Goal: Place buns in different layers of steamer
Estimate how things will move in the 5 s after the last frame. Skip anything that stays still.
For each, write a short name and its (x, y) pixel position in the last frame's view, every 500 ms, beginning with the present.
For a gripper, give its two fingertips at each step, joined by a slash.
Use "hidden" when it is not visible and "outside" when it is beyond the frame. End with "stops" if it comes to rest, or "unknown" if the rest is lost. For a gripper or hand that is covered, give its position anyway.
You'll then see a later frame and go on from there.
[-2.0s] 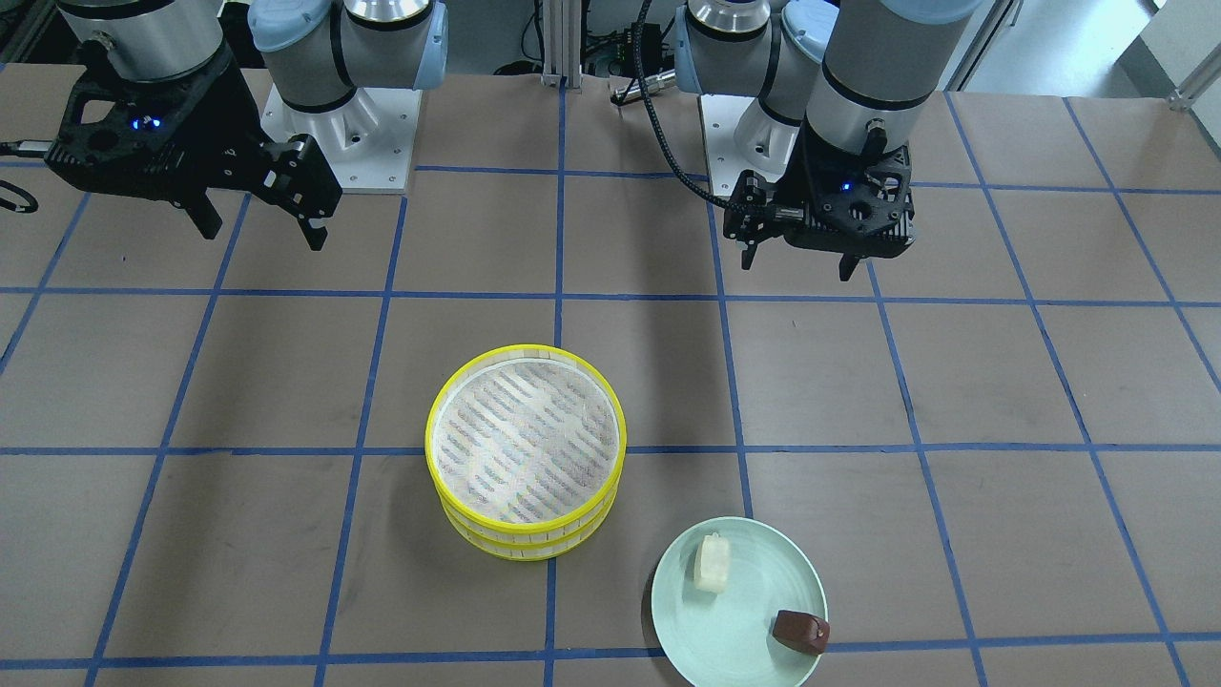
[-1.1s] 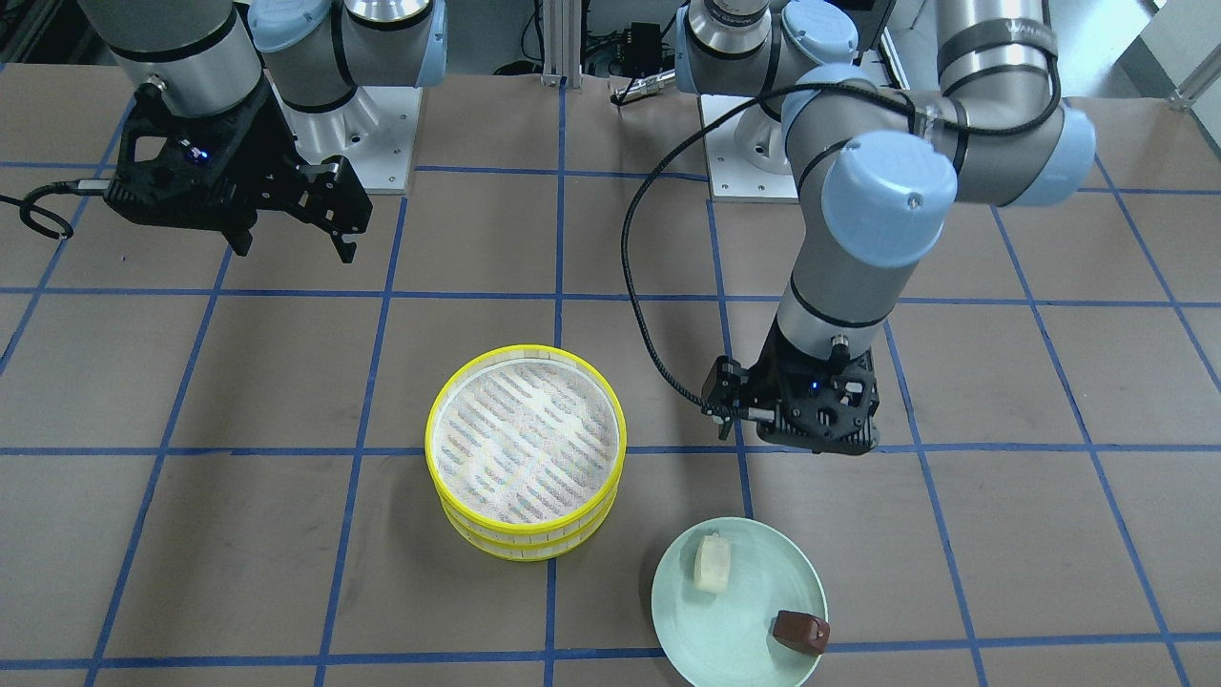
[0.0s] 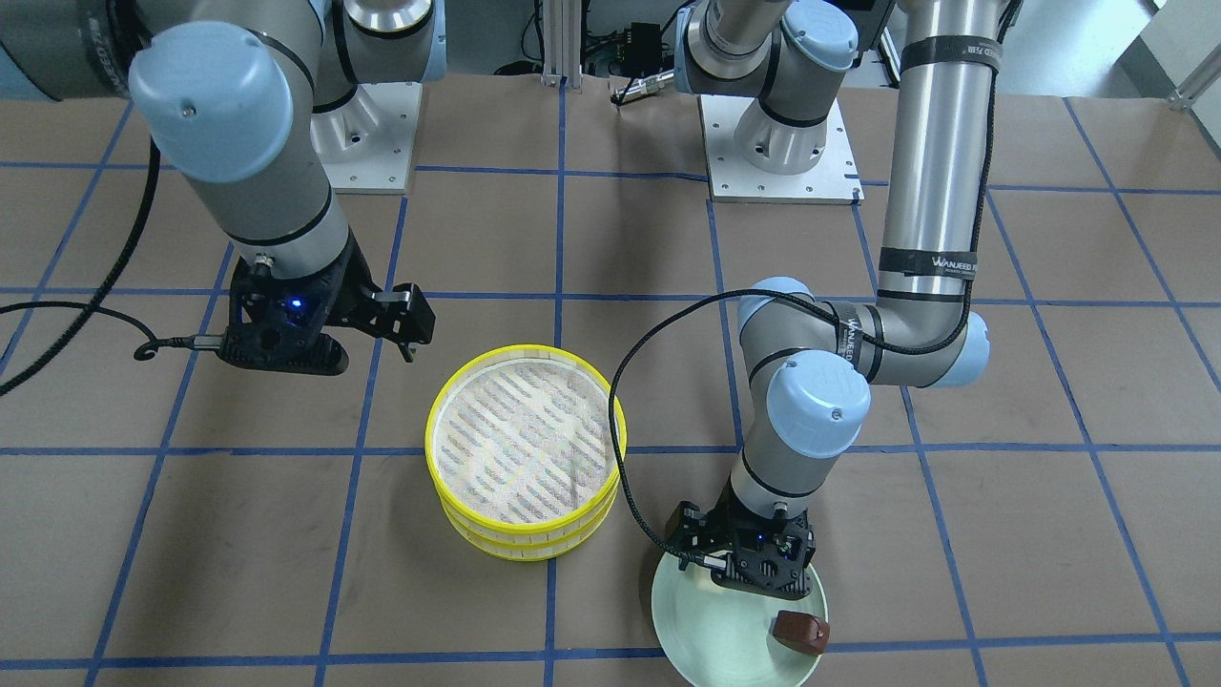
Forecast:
white bun: (712, 563) (716, 549) (720, 535) (721, 517) (715, 492) (708, 467) (671, 450) (612, 440) (560, 434) (549, 457) (538, 481)
yellow-rimmed steamer layer: (525, 443) (525, 443) (525, 443) (522, 439) (511, 425) (500, 412) (441, 393) (347, 371) (265, 351) stops
robot's left gripper: (758, 579)/(685, 565) (736, 587)/(696, 580) (721, 583)/(711, 581) (729, 515)/(720, 513) (727, 477)/(719, 475) (721, 473)/(714, 471) (667, 455)/(660, 453) (600, 442)/(593, 440) (551, 463)/(537, 460) (561, 470)/(510, 456) (602, 478)/(528, 455)
robot's right gripper: (406, 351)/(319, 344) (448, 405)/(368, 396) (456, 421)/(383, 413) (441, 426)/(405, 422) (427, 425)/(420, 424) (414, 416)/(407, 415) (338, 362)/(330, 362) (201, 340)/(193, 340) (152, 335)/(144, 335) stops

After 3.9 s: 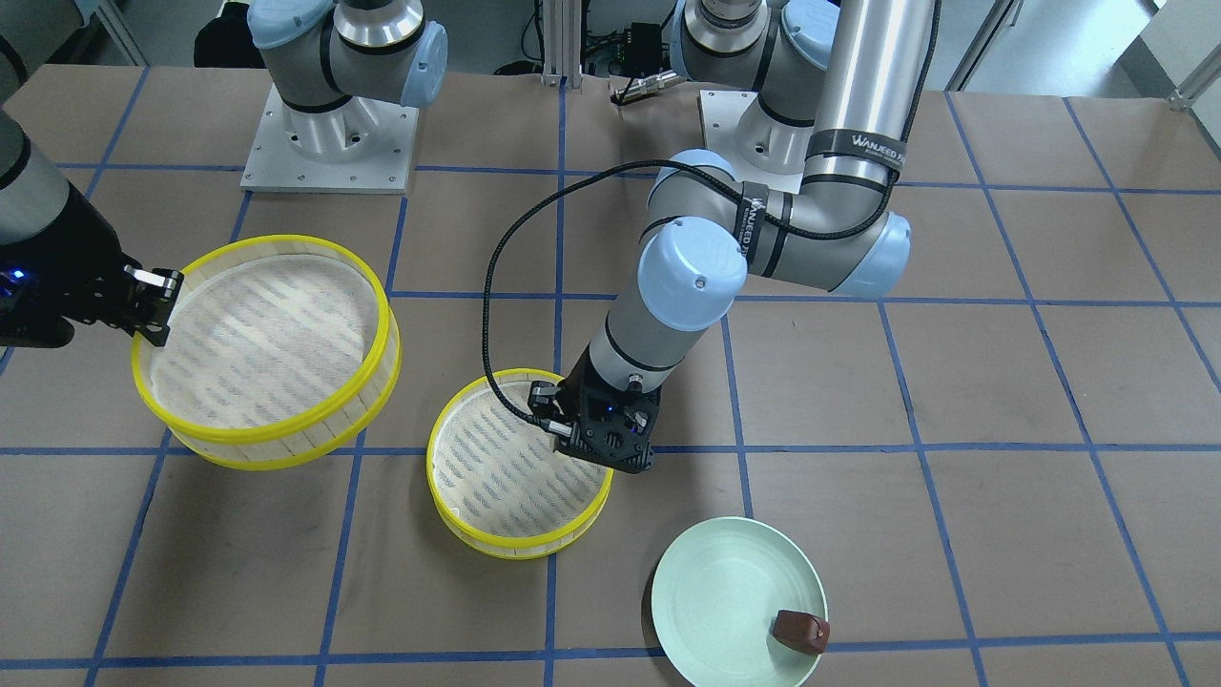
white bun: (561, 431) (550, 455) (539, 478) (534, 489) (534, 489) (534, 489) hidden hidden hidden hidden hidden
brown bun: (801, 630) (801, 630) (801, 630) (801, 630) (801, 630) (801, 630) (801, 630) (800, 629) (795, 629) (790, 628) (777, 611)
yellow-rimmed steamer layer: (265, 351) (262, 350) (259, 348) (258, 347) (265, 350) (290, 362) (415, 408) (499, 437) (509, 438) (518, 439) (518, 440)
robot's left gripper: (552, 461)/(541, 458) (559, 470)/(513, 457) (593, 476)/(519, 454) (691, 515)/(614, 486) (796, 563)/(716, 527) (817, 621)/(739, 582) (836, 647)/(758, 606) (833, 653)/(758, 611) (832, 651)/(762, 612) (802, 638)/(771, 621) (788, 632)/(776, 625)
robot's right gripper: (153, 336)/(145, 335) (153, 334)/(144, 333) (153, 333)/(145, 333) (155, 333)/(146, 333) (156, 334)/(148, 334) (208, 356)/(200, 356) (361, 413)/(353, 412) (417, 430)/(410, 430) (424, 431)/(417, 431) stops

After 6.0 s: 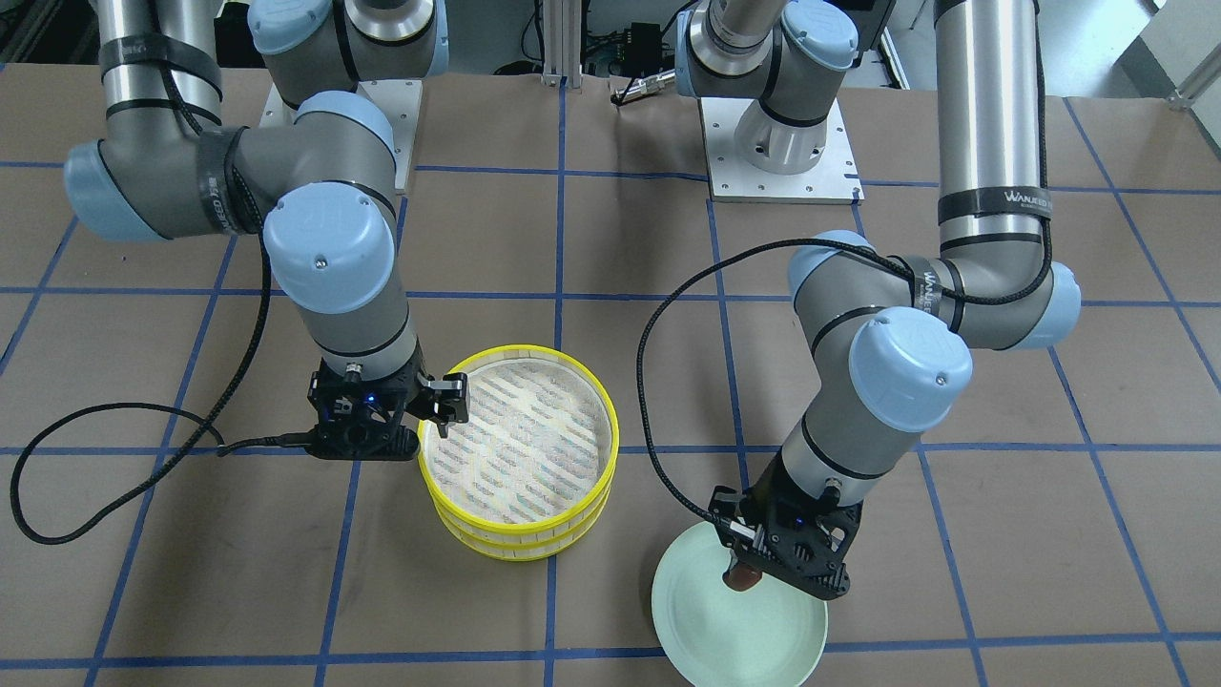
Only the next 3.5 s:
brown bun: (746, 571) (621, 494) (547, 446) (527, 429) (523, 428) stops
robot's left gripper: (746, 576)/(736, 572) (629, 508)/(619, 505) (537, 440)/(526, 436) (554, 435)/(508, 419) (572, 434)/(497, 408) (598, 442)/(520, 417) (699, 439)/(616, 413) (802, 332)/(712, 309)
robot's right gripper: (438, 429)/(372, 427) (366, 379)/(277, 373) (288, 286)/(193, 278) (273, 272)/(174, 264) (279, 276)/(180, 269) (282, 280)/(183, 273) (290, 278)/(191, 272) (326, 270)/(226, 268)

